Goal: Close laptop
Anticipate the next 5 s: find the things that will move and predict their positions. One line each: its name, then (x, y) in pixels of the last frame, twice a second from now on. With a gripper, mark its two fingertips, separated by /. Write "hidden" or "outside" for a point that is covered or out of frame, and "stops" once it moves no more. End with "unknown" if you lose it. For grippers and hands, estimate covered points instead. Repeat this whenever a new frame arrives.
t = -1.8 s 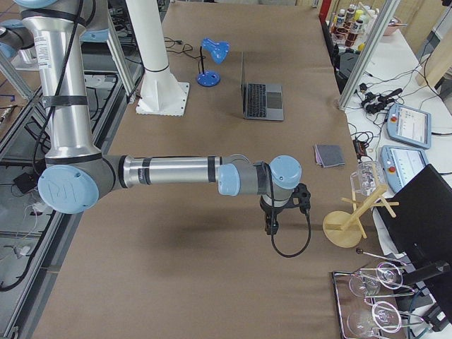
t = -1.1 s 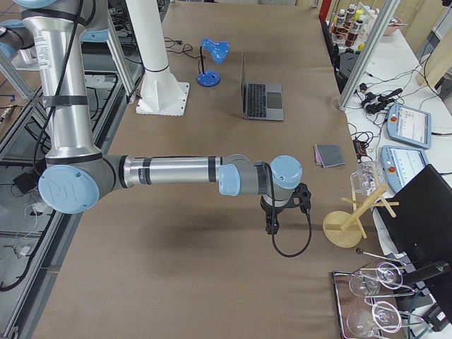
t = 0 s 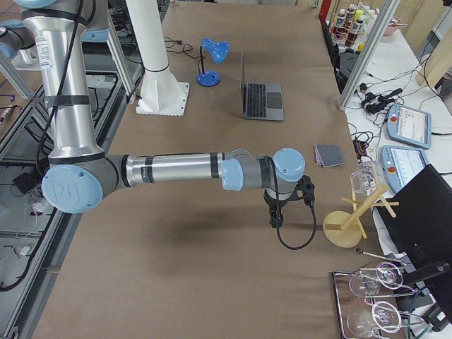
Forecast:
left gripper: outside outside (265, 20)/(265, 19) (255, 41)/(255, 39) (246, 51)/(246, 50) (239, 55)/(239, 53) (232, 58)/(232, 57) (231, 60)/(231, 59) (235, 61)/(235, 60) (247, 61)/(247, 60) (260, 61)/(260, 60)
right gripper: (275, 228)/(275, 226) (281, 187)/(281, 185) (279, 154)/(279, 152) (258, 137)/(258, 135) (245, 125)/(245, 123) (238, 116)/(238, 114) (231, 106)/(231, 104) (231, 99)/(231, 97) (238, 94)/(238, 91) (249, 93)/(249, 91) (261, 94)/(261, 92)

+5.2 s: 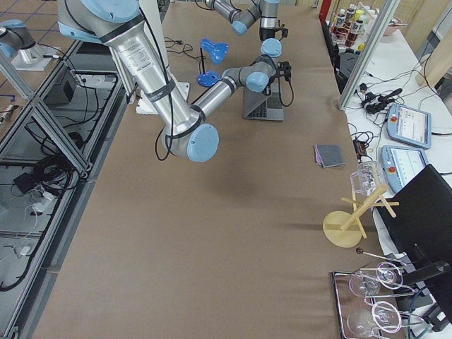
left gripper: (266, 61)/(266, 60) (272, 67)/(272, 66) (274, 75)/(274, 73) (275, 83)/(275, 82) (278, 77)/(278, 76) (281, 67)/(281, 66) (279, 47)/(279, 46) (276, 27)/(276, 25) (273, 8)/(273, 7) outside outside
right gripper: (267, 95)/(267, 93) (275, 101)/(275, 99) (280, 105)/(280, 103) (282, 107)/(282, 105) (285, 105)/(285, 103) (289, 110)/(289, 108) (296, 145)/(296, 143) (302, 180)/(302, 178) (306, 212)/(306, 210) (284, 222)/(284, 220) (263, 231)/(263, 229)

